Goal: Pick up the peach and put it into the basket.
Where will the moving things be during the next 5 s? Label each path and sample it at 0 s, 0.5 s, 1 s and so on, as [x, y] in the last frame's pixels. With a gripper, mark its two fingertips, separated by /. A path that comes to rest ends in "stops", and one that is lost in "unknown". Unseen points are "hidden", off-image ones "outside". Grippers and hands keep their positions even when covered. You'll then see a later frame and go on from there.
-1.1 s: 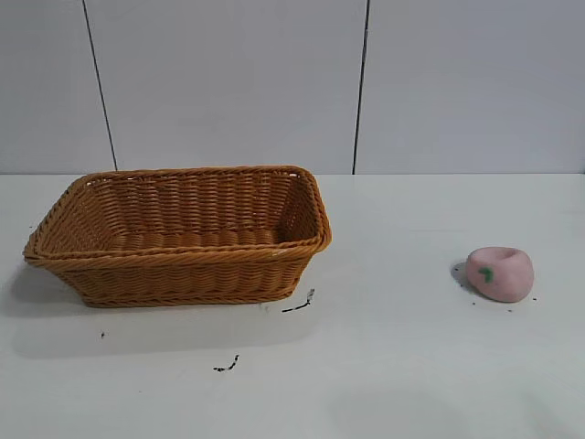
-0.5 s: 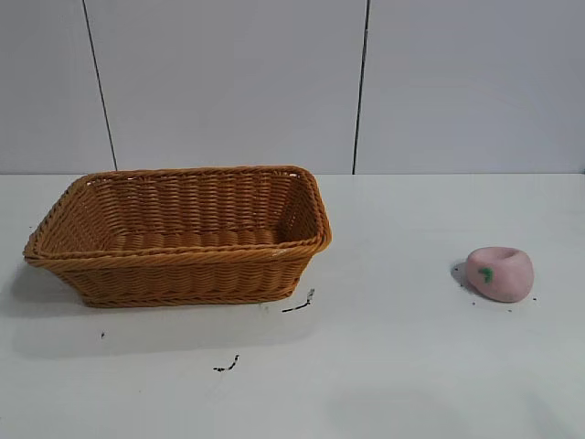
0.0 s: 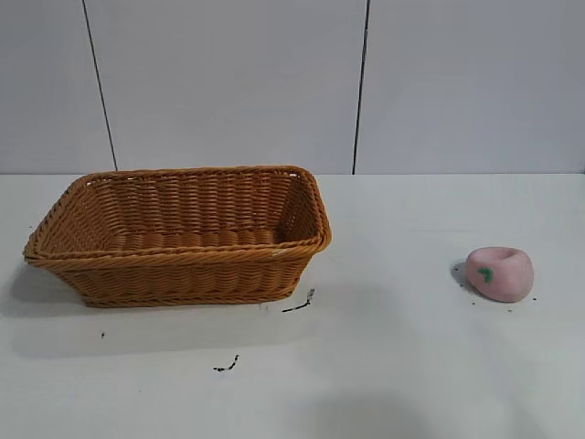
pink peach: [500, 273] [500, 273] [500, 273] [501, 273] [502, 273] [508, 235] [468, 115] [379, 83] [252, 163] [224, 224] [222, 237]
black robot gripper: outside outside outside [466, 254]/[546, 249] [465, 284]/[534, 274] [494, 244]/[518, 235] [453, 124]/[478, 116] [363, 92]/[388, 85] [240, 173]/[262, 165] [190, 226]/[244, 209] [176, 149]/[253, 138]

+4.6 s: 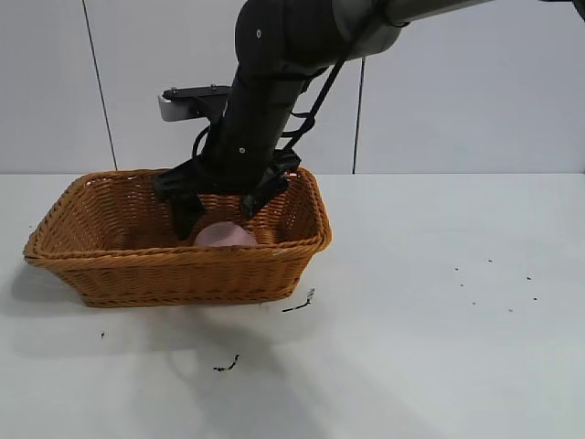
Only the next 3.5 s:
black robot gripper: [182, 239]/[248, 218] [179, 118]/[260, 111] [309, 107]/[387, 105] [435, 95]/[511, 98] [483, 53]/[574, 57] outside outside outside

